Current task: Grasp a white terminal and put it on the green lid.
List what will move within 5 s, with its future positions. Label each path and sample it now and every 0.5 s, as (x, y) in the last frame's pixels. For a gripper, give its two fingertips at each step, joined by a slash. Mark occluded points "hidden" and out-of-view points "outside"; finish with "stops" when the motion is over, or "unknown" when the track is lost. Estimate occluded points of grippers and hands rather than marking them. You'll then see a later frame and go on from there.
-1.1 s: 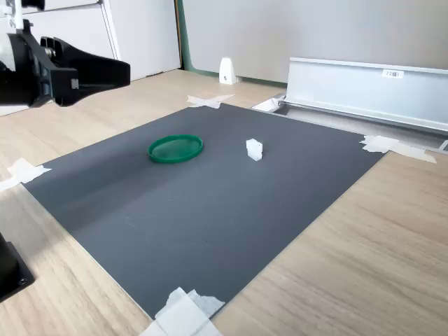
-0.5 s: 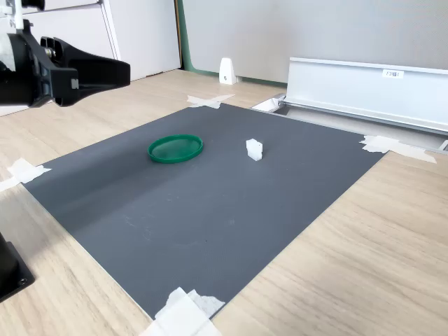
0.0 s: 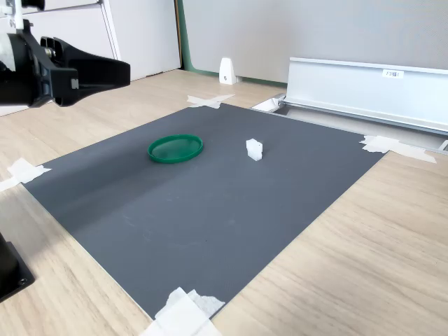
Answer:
black robot gripper: (128, 72)/(130, 76) (128, 72)/(130, 76) (128, 66)/(130, 70) (128, 61)/(131, 64) (154, 80)/(160, 81) (186, 103)/(201, 105) (201, 112)/(230, 117) (215, 125)/(248, 130) (226, 138)/(261, 144) (234, 149)/(268, 155) (239, 155)/(270, 161)

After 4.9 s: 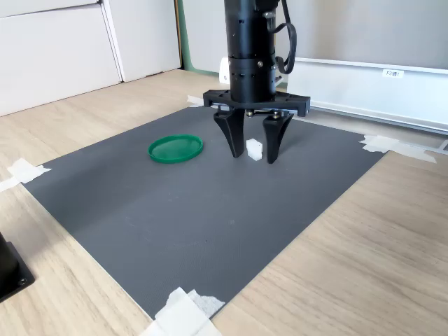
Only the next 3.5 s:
white terminal: (254, 149) (255, 150) (209, 141) (182, 137) (181, 139) stops
black robot gripper: (238, 155)/(272, 161) (245, 156)/(265, 160) (200, 148)/(219, 150) (172, 141)/(192, 143) (169, 135)/(194, 137) (167, 130)/(196, 132) (174, 101)/(199, 103) (195, 37)/(204, 39)

